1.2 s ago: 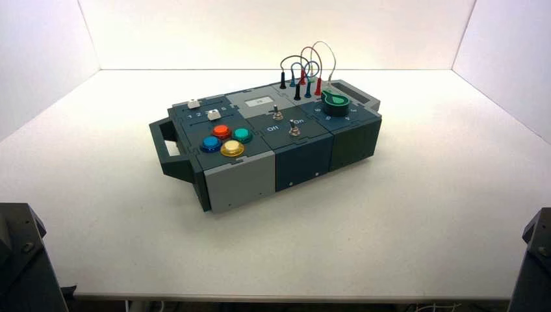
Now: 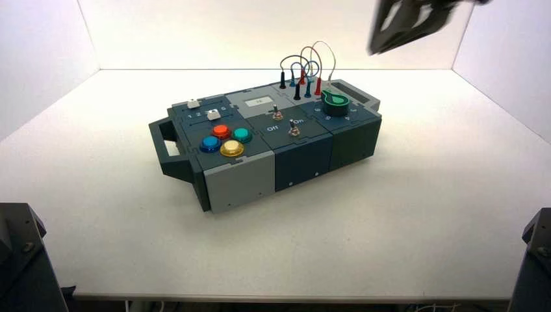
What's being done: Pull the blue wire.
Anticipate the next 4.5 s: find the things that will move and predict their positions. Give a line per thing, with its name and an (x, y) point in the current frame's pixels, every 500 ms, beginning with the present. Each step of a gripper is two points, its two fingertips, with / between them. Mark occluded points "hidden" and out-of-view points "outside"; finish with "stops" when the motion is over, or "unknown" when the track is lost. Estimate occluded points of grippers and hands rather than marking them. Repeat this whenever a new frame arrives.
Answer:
robot's right gripper: (376, 46)/(394, 47) (316, 67)/(338, 67) (292, 83)/(324, 81) (298, 88)/(328, 87) (292, 88)/(320, 87) (298, 91)/(315, 90) (303, 91)/(312, 91) (303, 90)/(312, 89) (303, 87)/(312, 86) (305, 60)/(314, 60)

